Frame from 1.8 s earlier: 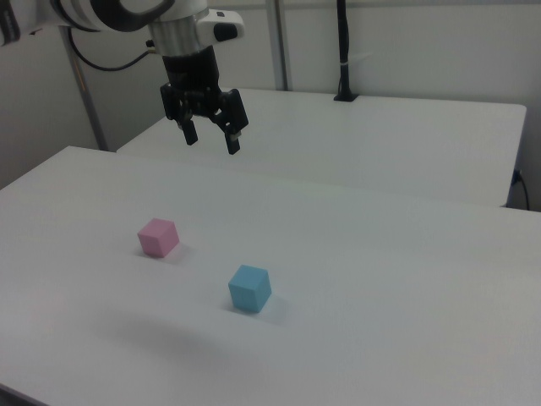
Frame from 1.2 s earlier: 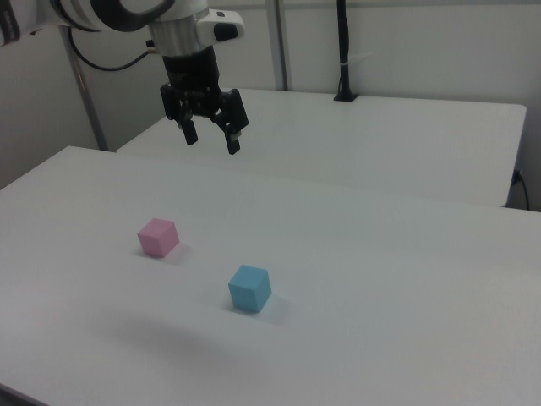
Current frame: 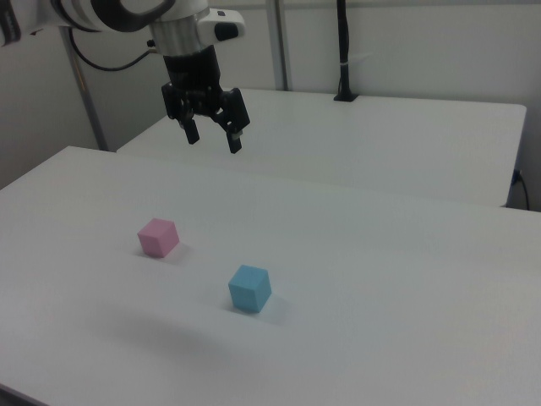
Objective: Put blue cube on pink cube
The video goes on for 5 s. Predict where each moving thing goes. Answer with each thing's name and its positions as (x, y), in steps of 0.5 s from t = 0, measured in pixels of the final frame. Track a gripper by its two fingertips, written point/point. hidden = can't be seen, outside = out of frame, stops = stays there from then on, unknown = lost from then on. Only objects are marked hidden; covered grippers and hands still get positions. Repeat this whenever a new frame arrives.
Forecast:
blue cube: (250, 288) (250, 288) (250, 288) (250, 288) (250, 288) (250, 288) (250, 288) (250, 288) (250, 288) (250, 284) (248, 271)
gripper: (236, 151)/(197, 143) (237, 150)/(199, 142) (236, 150)/(198, 142) (230, 147)/(192, 140) (230, 148)/(191, 141) (234, 173)/(193, 166) (249, 223)/(209, 215) (256, 261)/(216, 254) (263, 275)/(224, 268) (263, 285)/(224, 279) (258, 287)/(234, 283)

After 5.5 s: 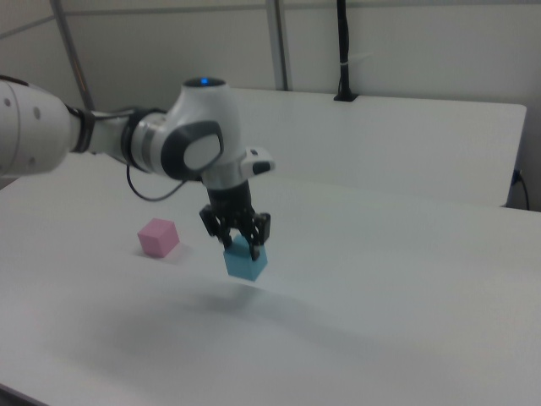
blue cube: (246, 258) (218, 210) (192, 195) (166, 202) (151, 209) (151, 217) stops
gripper: (255, 258)/(232, 254) (229, 196)/(206, 190) (187, 180)/(166, 174) (161, 188)/(144, 183) (156, 209)/(139, 205) (157, 215)/(140, 212) (163, 213)/(133, 211) (177, 191)/(150, 187) (205, 152)/(175, 146) (213, 142)/(178, 133) (225, 146)/(188, 137)

